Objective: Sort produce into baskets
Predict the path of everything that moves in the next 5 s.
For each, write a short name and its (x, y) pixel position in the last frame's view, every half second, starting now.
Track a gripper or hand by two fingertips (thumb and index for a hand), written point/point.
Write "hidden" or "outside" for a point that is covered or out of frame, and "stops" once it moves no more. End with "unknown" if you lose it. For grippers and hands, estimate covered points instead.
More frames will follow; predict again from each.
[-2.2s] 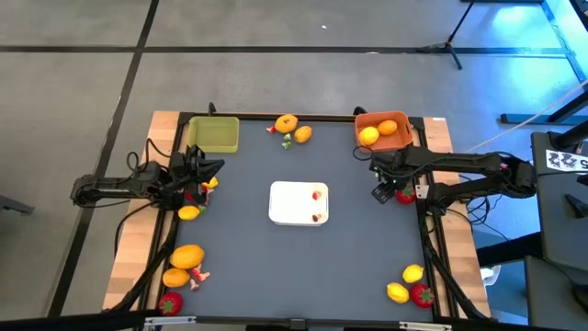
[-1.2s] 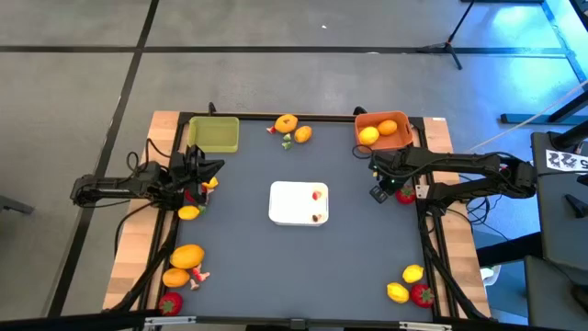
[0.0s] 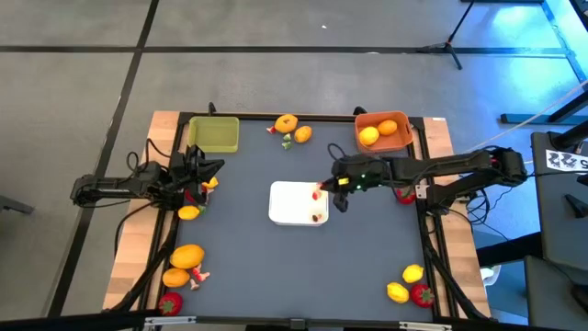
red-capped toy mushroom: (319, 185) (312, 194) (288, 192) stops
robot's left gripper: (223, 162)/(223, 162) (223, 162)/(223, 162) (223, 161)/(223, 162) (222, 153)/(223, 162) (236, 140)/(241, 150) (259, 130)/(266, 140) (270, 130)/(276, 138) (268, 125)/(274, 132) (268, 127)/(273, 134) (271, 127)/(277, 133) (273, 131)/(275, 134)
robot's right gripper: (320, 188)/(321, 186) (314, 196)/(316, 189) (317, 196)/(319, 185) (318, 190)/(321, 177) (319, 188)/(322, 176) (319, 189)/(322, 177) (322, 184)/(325, 171) (329, 162)/(334, 151) (332, 155)/(337, 143) stops

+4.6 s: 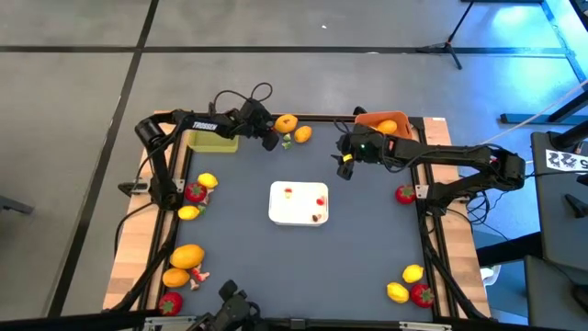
red and pink toy mushroom: (271, 129) (271, 129) hidden (271, 129) (271, 129) (272, 129) (272, 129) (272, 128) (273, 126) (284, 141) (293, 173)
robot's left gripper: (271, 128)/(277, 134) (273, 131)/(275, 133) (274, 129)/(275, 130) (270, 126)/(275, 132) (270, 123)/(275, 131) (273, 122)/(278, 130) (273, 126)/(277, 134) (273, 129)/(273, 129) (273, 128)/(273, 129) (285, 143)/(285, 143) (293, 172)/(293, 173)

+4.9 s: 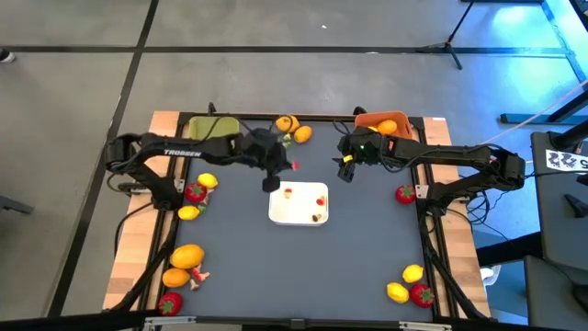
red and pink toy mushroom: (293, 165) (290, 204) (282, 213) stops
green toy mushroom: (286, 145) (286, 145) (286, 145) (286, 145) hidden hidden hidden (289, 143) (299, 178) (298, 189) (296, 191)
robot's left gripper: (292, 167)/(292, 168) (293, 175)/(293, 183) (286, 143)/(288, 152) (285, 131)/(289, 139) (289, 139)/(292, 146) (287, 142)/(290, 147) (288, 144)/(289, 145) (291, 146)/(292, 147) (298, 181)/(298, 183) (299, 188)/(298, 193) (295, 156)/(295, 165)

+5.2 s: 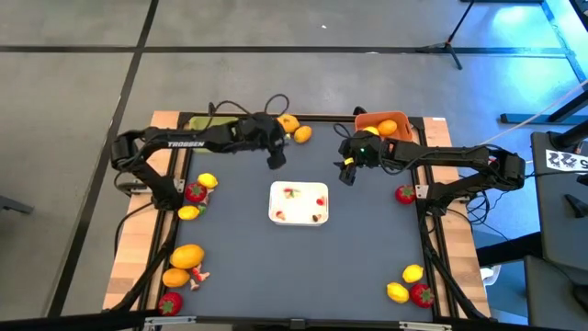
pale green toy mushroom: (287, 136) (287, 136) hidden hidden hidden hidden hidden (292, 162) (289, 192) hidden (282, 212)
robot's left gripper: (285, 134)/(289, 143) (281, 131)/(286, 138) (283, 130)/(289, 135) (284, 132)/(290, 137) (287, 134)/(290, 138) (287, 136)/(287, 136) (288, 138)/(288, 139) (295, 163)/(295, 164) (290, 195)/(290, 196) (288, 201)/(288, 202) (290, 194)/(289, 203)

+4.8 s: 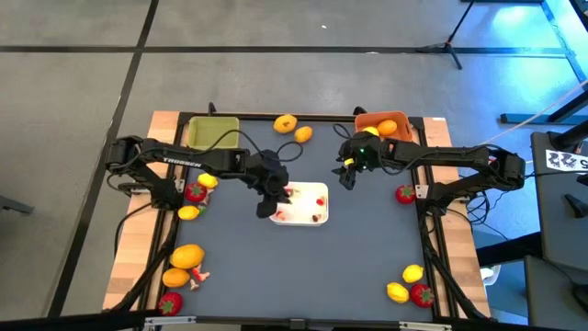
robot's left gripper: (289, 198)/(289, 202) (287, 189)/(286, 198) (286, 168)/(286, 178) (285, 148)/(287, 158) (288, 133)/(290, 141) (299, 130)/(303, 138) (295, 121)/(301, 130) (289, 124)/(295, 134) (279, 124)/(284, 135) (274, 128)/(280, 138) (274, 128)/(280, 139)
robot's right gripper: (333, 171)/(337, 161) (333, 171)/(337, 161) (333, 167)/(337, 158) (324, 155)/(329, 145) (320, 140)/(326, 131) (315, 142)/(320, 134) (311, 141)/(316, 132) (303, 136)/(308, 127) (296, 131)/(301, 123) (300, 136)/(303, 126) (304, 142)/(305, 131)

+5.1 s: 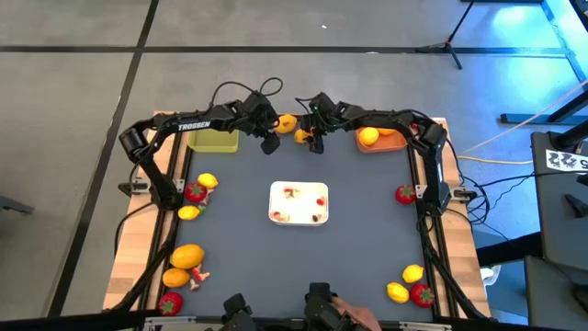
small orange fruit: (303, 135) (307, 140) (304, 145) (301, 151) (294, 150) (286, 144) (284, 142) (284, 142) (284, 141) (286, 140) (288, 138)
hand on the right: (330, 311)/(333, 297) (341, 318)/(345, 307) outside outside outside outside outside outside outside outside outside
robot's left gripper: (274, 128)/(280, 139) (274, 128)/(280, 139) (274, 128)/(280, 139) (274, 128)/(280, 139) (275, 128)/(280, 138) (277, 128)/(282, 138) (276, 135)/(284, 143) (276, 136)/(285, 144) (277, 139)/(287, 145) (282, 139)/(291, 146) (285, 141)/(289, 145)
robot's right gripper: (305, 141)/(306, 130) (316, 144)/(318, 133) (311, 137)/(314, 127) (307, 148)/(315, 135) (298, 152)/(307, 139) (292, 154)/(299, 139) (292, 153)/(300, 139) (292, 153)/(299, 138) (292, 153)/(299, 138) (292, 154)/(299, 139) (297, 155)/(303, 139)

